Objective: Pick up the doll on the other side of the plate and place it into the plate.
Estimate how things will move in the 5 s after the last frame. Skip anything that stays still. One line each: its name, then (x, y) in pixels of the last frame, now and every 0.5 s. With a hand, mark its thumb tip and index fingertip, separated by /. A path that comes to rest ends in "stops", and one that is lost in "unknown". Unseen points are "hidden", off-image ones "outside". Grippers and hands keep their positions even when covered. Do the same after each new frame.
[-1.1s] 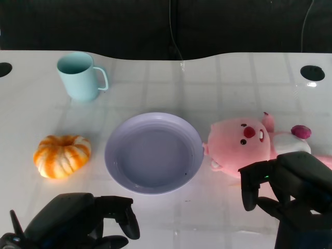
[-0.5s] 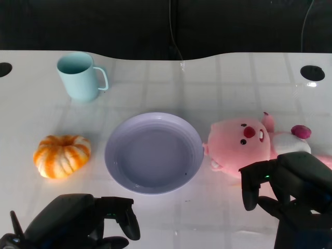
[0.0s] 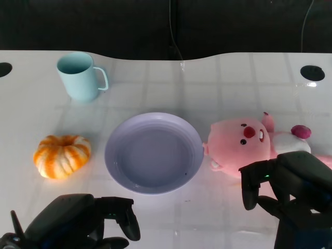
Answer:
pink plush doll: (261, 149) (261, 149) (261, 149) (261, 149) (262, 147) (264, 141) (263, 137) (258, 135) (251, 116) (229, 105) (177, 110)
left robot hand: (127, 242)/(136, 239) (127, 242)/(136, 239) (128, 242)/(137, 239) (128, 243)/(137, 239) (130, 243)/(139, 240) (132, 244)/(141, 241) (133, 244)/(142, 242) (134, 245)/(143, 243) (134, 246)/(143, 243) (134, 246)/(143, 244) (140, 247)/(150, 244)
right robot hand: (258, 199)/(250, 209) (260, 181)/(241, 162) (270, 169)/(253, 116) (282, 169)/(272, 107) (277, 163)/(270, 120) (273, 155)/(268, 122) (270, 148)/(265, 119) (269, 148)/(262, 115) (261, 132)/(257, 97) (239, 117)/(229, 81) (192, 115)/(176, 82)

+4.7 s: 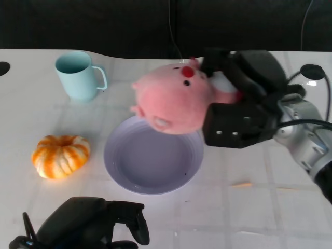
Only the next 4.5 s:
pink plush doll: (204, 99) (159, 117) (158, 133) (156, 148) (156, 154) stops
left robot hand: (136, 246)/(146, 244) (143, 247)/(153, 245) (145, 248)/(155, 246) (147, 248)/(156, 248) (146, 248)/(156, 248) (144, 248)/(154, 248) (140, 248)/(149, 248) (134, 246)/(143, 244) (132, 247)/(141, 246) (134, 246)/(143, 244)
right robot hand: (218, 107)/(203, 71) (175, 119)/(158, 90) (175, 132)/(154, 94) (175, 144)/(151, 99) (181, 151)/(154, 98) (206, 154)/(183, 118) (247, 174)/(232, 170) (270, 200)/(259, 207) (270, 206)/(261, 212) (270, 209)/(261, 214)

